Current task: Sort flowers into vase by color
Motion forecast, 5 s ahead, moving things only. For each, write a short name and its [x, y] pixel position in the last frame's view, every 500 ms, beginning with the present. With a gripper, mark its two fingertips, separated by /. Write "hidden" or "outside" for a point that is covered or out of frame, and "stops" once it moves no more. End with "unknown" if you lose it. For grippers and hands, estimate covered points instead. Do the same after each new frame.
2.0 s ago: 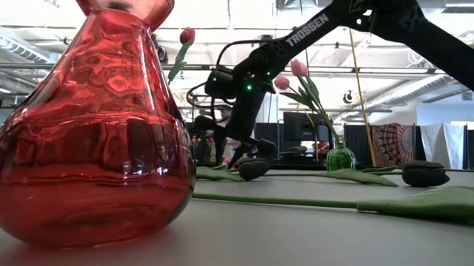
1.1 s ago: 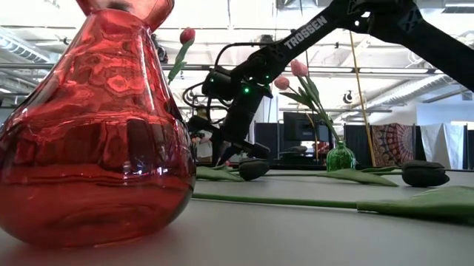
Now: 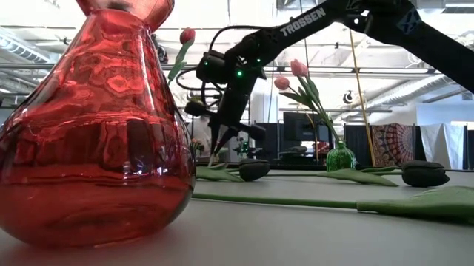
red tulip: [211, 158] [217, 148] [233, 114] [249, 80] [260, 29] hidden hidden hidden hidden hidden hidden
robot's right gripper: [214, 152]/[214, 152] [220, 142]/[220, 142] [236, 115]/[236, 115] [252, 82]/[252, 82] [263, 40]/[263, 40] outside outside outside outside outside outside

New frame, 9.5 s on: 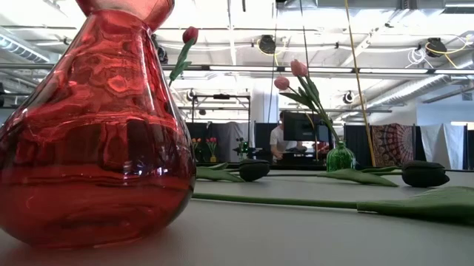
red tulip: hidden hidden hidden hidden hidden hidden [167, 26] [170, 37] [172, 56] stops
robot's left gripper: outside outside outside outside outside outside [174, 7]/[175, 5] [174, 14]/[176, 6] [156, 27]/[158, 17] [138, 5]/outside [89, 9]/outside

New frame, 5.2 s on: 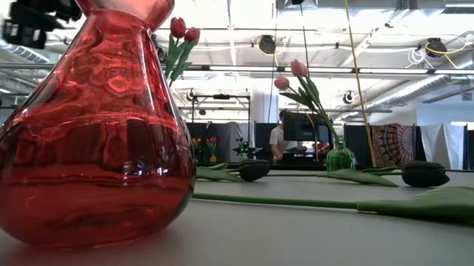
robot's left gripper: [64, 18]/outside [60, 0]/outside outside outside outside outside outside outside outside outside outside

